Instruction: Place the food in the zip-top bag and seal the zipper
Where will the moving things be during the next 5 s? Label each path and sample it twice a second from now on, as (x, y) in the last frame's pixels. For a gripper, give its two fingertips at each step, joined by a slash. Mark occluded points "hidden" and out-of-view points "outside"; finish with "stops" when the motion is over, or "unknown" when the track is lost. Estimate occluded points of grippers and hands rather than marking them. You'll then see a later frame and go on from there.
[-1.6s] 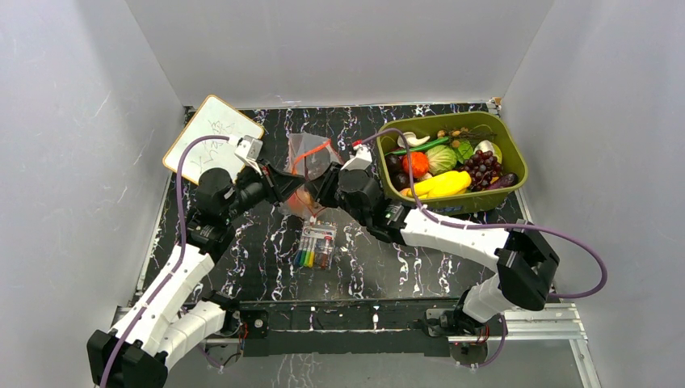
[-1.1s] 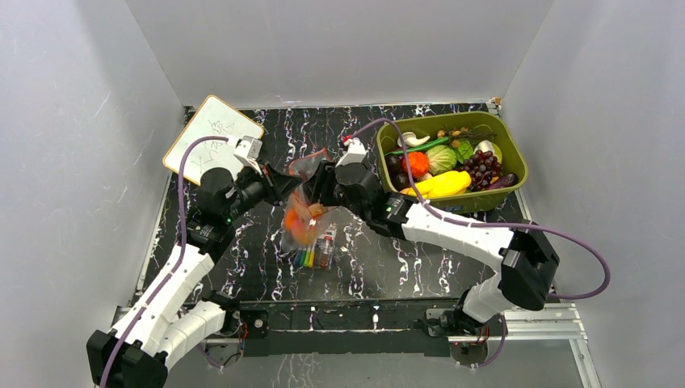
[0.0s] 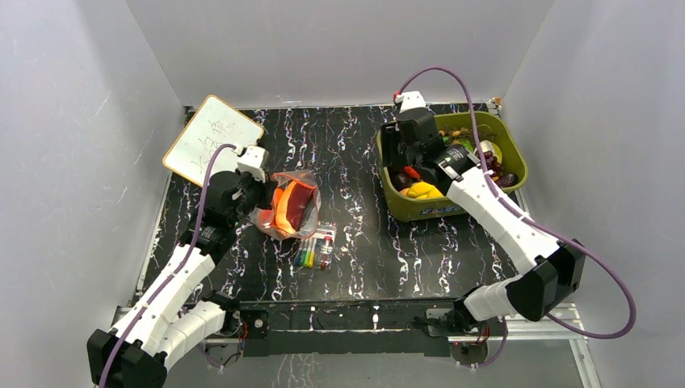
small orange pumpkin: (415, 164) (415, 164) (415, 164) (415, 164) (415, 164) (419, 159) (424, 155) (392, 163) (341, 179) (310, 190) (300, 190)
robot's left gripper: (276, 181)/(276, 181) (273, 177)/(273, 177) (269, 155)/(269, 155) (276, 178)/(276, 178) (280, 183)/(280, 183) (283, 185)/(283, 185) (285, 182)/(285, 182) stops
robot's right gripper: (386, 152)/(402, 149) (408, 151)/(426, 150) (406, 159)/(431, 158) (404, 166)/(428, 164) (406, 166)/(428, 164) (410, 158)/(433, 157) (413, 149)/(438, 149) (384, 161)/(407, 159) (324, 188)/(343, 181) (297, 209)/(316, 201) (289, 194)/(309, 184)

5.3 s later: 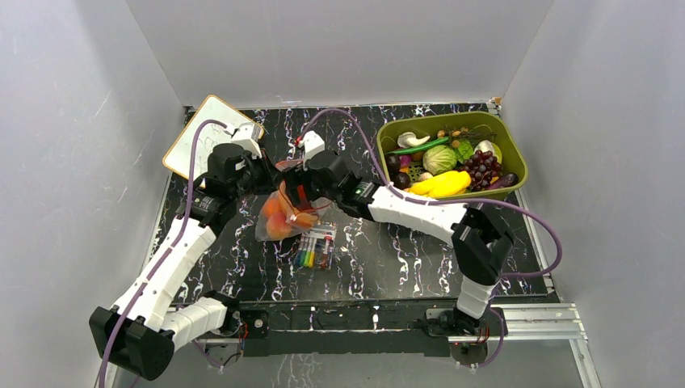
clear zip-top bag with orange zipper: (289, 204) (287, 199) (287, 192) (287, 187) (282, 197) (281, 202) stops
small orange pumpkin: (295, 189) (290, 180) (288, 172) (290, 166) (294, 176) (295, 182) stops
robot's left gripper: (284, 175)/(284, 175) (279, 170)/(279, 170) (278, 163)/(278, 163) (276, 157)/(276, 157) (275, 176)/(275, 176) (274, 182)/(274, 182) stops
robot's right gripper: (287, 190)/(308, 178) (291, 192)/(314, 178) (325, 167)/(345, 158) (380, 147)/(400, 143) (413, 139)/(427, 138) (414, 148)/(425, 144) (404, 140)/(415, 135) (406, 144)/(417, 137) (413, 140)/(417, 137) (415, 138)/(419, 136) (423, 132)/(427, 131)

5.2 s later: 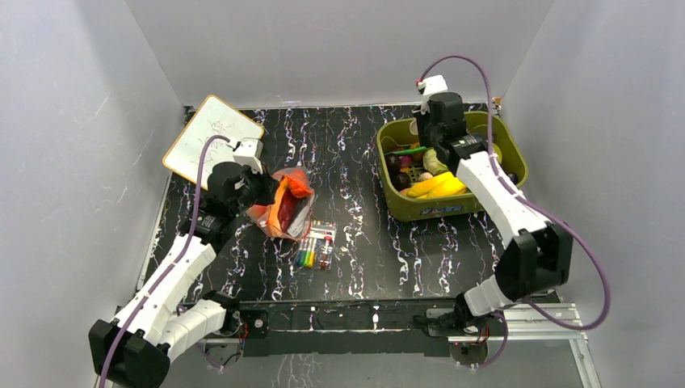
clear zip-top bag with orange zipper: (283, 204) (288, 202) (290, 201) (289, 203) (288, 203) (283, 195) (280, 190) (282, 197) (284, 204) stops
small orange pumpkin: (298, 185) (301, 182) (305, 182) (303, 181) (299, 179) (293, 172) (287, 169) (291, 180) (293, 190) stops
white mushroom: (420, 126) (395, 130) (340, 164) (321, 187) (306, 204) (296, 200) (287, 199) (287, 207) (288, 214) stops
robot's left gripper: (279, 182)/(279, 182) (285, 175)/(285, 175) (288, 175)/(288, 175) (287, 175)/(287, 175) (286, 176)/(286, 176) (272, 163)/(272, 163) (271, 174)/(271, 174) (281, 188)/(281, 188) (281, 192)/(281, 192) stops
robot's right gripper: (423, 130)/(427, 129) (394, 134)/(397, 132) (337, 171)/(339, 168) (313, 201)/(314, 197) (311, 205)/(317, 191) (302, 188)/(314, 175) (330, 161)/(347, 156) (380, 143)/(395, 149) (432, 134)/(438, 141) (452, 134)/(456, 140) (437, 137)/(441, 144)

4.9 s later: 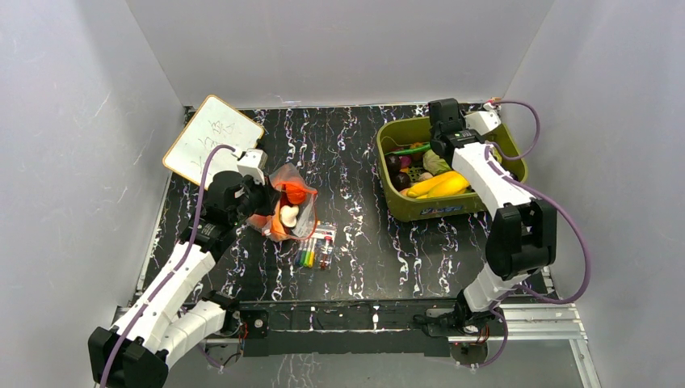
long green chili pepper: (421, 147) (421, 147) (421, 147) (421, 147) (422, 147) (422, 147) (419, 146) (417, 144) (420, 136) (426, 126) (405, 128)
robot's right gripper: (443, 133)/(447, 139) (437, 138)/(440, 146) (440, 141)/(441, 145) (443, 142)/(443, 143) (452, 129)/(452, 129) (448, 133)/(451, 137) (430, 140)/(433, 147) (425, 142)/(426, 145) (432, 135)/(433, 137) (435, 122)/(436, 124) (419, 110)/(421, 110)

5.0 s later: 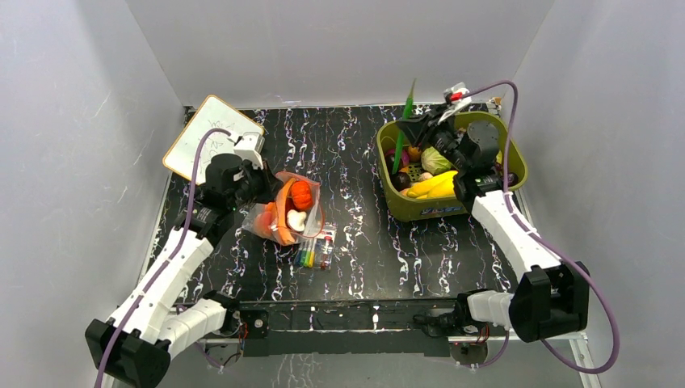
clear zip-top bag with orange zipper: (285, 208) (292, 206) (298, 209) (300, 214) (305, 218) (307, 222) (304, 217) (293, 204) (282, 197) (281, 192) (285, 198)
small orange pumpkin: (301, 195) (309, 195) (315, 199) (314, 200) (316, 202) (318, 205) (319, 204) (310, 195) (297, 188) (295, 181) (300, 191)
white mushroom: (296, 220) (302, 219) (308, 224) (312, 229) (316, 233) (318, 235) hidden (308, 218) (296, 207) (295, 202) (299, 209)
long green chili pepper: (404, 129) (353, 163) (320, 199) (307, 217) (307, 219) (307, 220) hidden (294, 205) (283, 195) (283, 189) (288, 201)
robot's left gripper: (283, 183)/(283, 183) (290, 174)/(290, 174) (296, 180)/(296, 180) (301, 187)/(301, 187) (306, 193)/(306, 193) (307, 195)/(307, 195) (301, 187)/(301, 187) (287, 169)/(287, 169) (277, 168)/(277, 168) (274, 167)/(274, 167) (281, 190)/(281, 190)
robot's right gripper: (398, 119)/(400, 118) (342, 165)/(342, 162) (311, 204)/(310, 200) (294, 214)/(292, 211) (307, 215)/(305, 213) (316, 209)/(313, 203) (315, 214)/(312, 200) (314, 192)/(324, 177) (347, 157)/(367, 148) (388, 148)/(409, 144) (393, 155)/(416, 152)

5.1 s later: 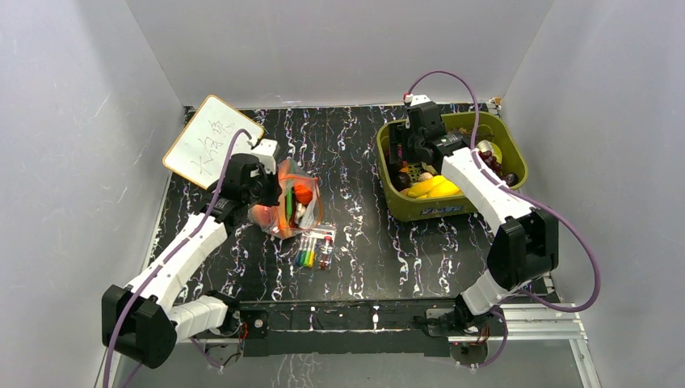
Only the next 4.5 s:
dark purple plum: (393, 163) (393, 163) (393, 163) (394, 162) (399, 156) (406, 146) (362, 161) (320, 180) (306, 193) (300, 199)
robot's right gripper: (393, 155)/(416, 152) (396, 159)/(414, 158) (385, 161)/(405, 160) (386, 167)/(402, 166) (392, 158)/(409, 157) (396, 147)/(414, 145) (351, 162)/(366, 153) (308, 197)/(316, 180) (296, 204)/(304, 187) (292, 201)/(303, 176)

